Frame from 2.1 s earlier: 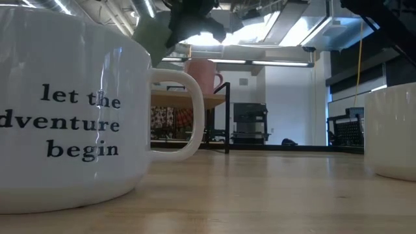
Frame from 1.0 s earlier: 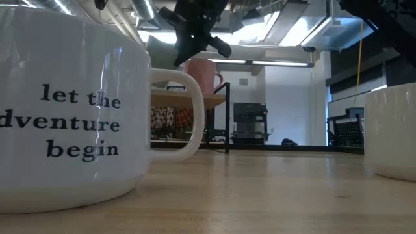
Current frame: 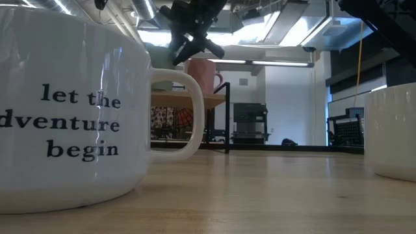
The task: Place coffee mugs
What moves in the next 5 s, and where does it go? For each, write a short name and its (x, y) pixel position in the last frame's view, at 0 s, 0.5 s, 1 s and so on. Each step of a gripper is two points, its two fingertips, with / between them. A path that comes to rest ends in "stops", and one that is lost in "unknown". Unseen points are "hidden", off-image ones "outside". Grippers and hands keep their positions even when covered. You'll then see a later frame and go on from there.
green mug: (156, 68) (155, 68) (148, 67) (148, 67) (148, 67) (152, 69) (158, 73) (158, 73) (159, 73) (162, 75) (167, 77)
robot's left gripper: outside (135, 0)/outside (136, 24)/(136, 15) (133, 39)/(131, 34) (139, 56)/(136, 55) (154, 68)/(153, 70) (167, 47)/(169, 48) (124, 42)/(124, 42) (132, 72)/(132, 72) (149, 76)/(149, 76) (157, 64)/(157, 64)
robot's right gripper: (174, 65)/(169, 60) (175, 64)/(168, 57) (172, 45)/(166, 37) (196, 35)/(190, 30) (202, 26)/(195, 21) (208, 29)/(201, 24) (209, 30)/(202, 26) (211, 31)/(203, 26) (211, 31)/(203, 27) stops

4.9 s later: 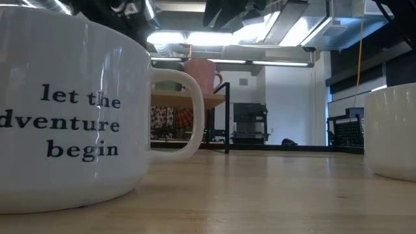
white mug with "love you" lettering: (415, 132) (415, 132) (415, 132) (415, 132) (415, 132) (415, 132) (415, 132) (340, 101) (266, 70) (234, 52) (219, 54)
robot's left gripper: (153, 72)/(153, 72) (167, 65)/(167, 65) (166, 81)/(166, 81) (167, 78)/(167, 78) (162, 21)/(162, 20) outside outside outside outside outside (155, 1)/outside
robot's right gripper: (214, 32)/(206, 28) (214, 32)/(205, 28) (214, 32)/(205, 28) (215, 32)/(207, 29) (284, 34)/(270, 40) outside/(374, 65) outside/(415, 111) (403, 109)/(400, 110) (280, 55)/(280, 55) (246, 17)/(246, 17) (244, 42)/(244, 42)

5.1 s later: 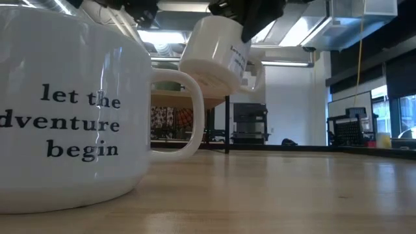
white mug with "love you" lettering: (217, 56) (215, 49) (206, 55) (197, 54) (188, 52) (179, 51) (190, 62) (196, 79) (186, 110) (181, 116) (180, 118)
robot's left gripper: (158, 7)/outside (175, 19)/(158, 6) (180, 21)/(161, 11) (180, 22)/(160, 13) (168, 35)/(143, 35) (168, 39)/(147, 41) (166, 46)/(161, 46) (172, 57)/(171, 58) (164, 87)/(162, 88) (160, 93)/(158, 93) (157, 99)/(149, 100)
robot's right gripper: (242, 41)/(242, 41) (247, 35)/(247, 35) (238, 41)/(238, 41) (216, 31)/(216, 31) (215, 39)/(215, 39) (212, 38)/(212, 38) (219, 45)/(219, 45) (226, 58)/(226, 58) (215, 91)/(215, 91) (209, 92)/(209, 92) (203, 88)/(203, 88)

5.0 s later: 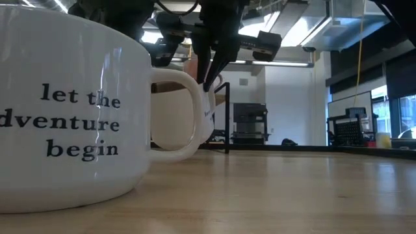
white mug with "love you" lettering: (180, 118) (176, 122) (178, 127) (179, 128) (179, 128) (190, 124) (184, 100) (172, 72) (160, 43) (161, 54) (163, 64)
robot's left gripper: (157, 99)/(149, 100) (161, 100)/(150, 105) (163, 103)/(155, 107) (157, 54)/(154, 56) (140, 8)/(138, 5) (140, 8)/(138, 5) (140, 9)/(139, 5) (141, 2)/outside outside outside outside
robot's right gripper: (203, 88)/(203, 88) (201, 85)/(201, 85) (198, 87)/(198, 87) (228, 75)/(206, 74) (223, 120)/(198, 117) (215, 134)/(203, 131) (214, 131)/(210, 130) (202, 95)/(200, 95) (184, 55)/(184, 55) (184, 63)/(184, 63) (184, 73)/(185, 73)

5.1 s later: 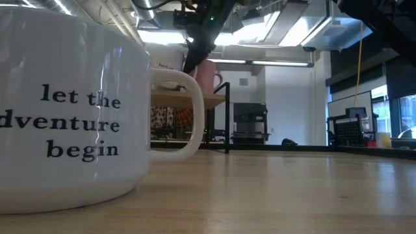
white mug with "love you" lettering: (163, 66) (162, 68) (160, 70) (157, 71) (154, 71) (154, 71) (154, 71) (154, 71) (155, 71) (160, 71) (165, 72)
robot's left gripper: outside outside outside outside outside (117, 1)/outside (114, 45)/(114, 45) (127, 56)/(127, 56) (133, 67)/(133, 67) (141, 68)/(141, 68) (149, 71)/(149, 71)
robot's right gripper: (184, 73)/(185, 73) (184, 72)/(185, 72) (180, 69)/(181, 69) (178, 68)/(181, 67) (171, 48)/(175, 47) (139, 38)/(139, 38) (161, 4)/(161, 4) outside outside outside outside

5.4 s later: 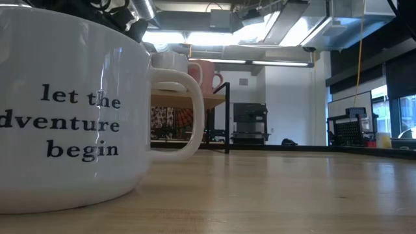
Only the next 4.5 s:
robot's left gripper: (148, 69)/(148, 69) (142, 45)/(142, 45) (136, 31)/(136, 31) (136, 31)/(136, 31) (141, 24)/(141, 24) outside outside outside outside outside
robot's right gripper: outside (180, 36)/(180, 36) (164, 57)/(164, 57) (167, 57)/(167, 57) (166, 50)/(166, 50) (189, 47)/(181, 47) (217, 60)/(206, 61) (208, 73)/(199, 73) (202, 70)/(193, 69) (200, 70)/(192, 68)

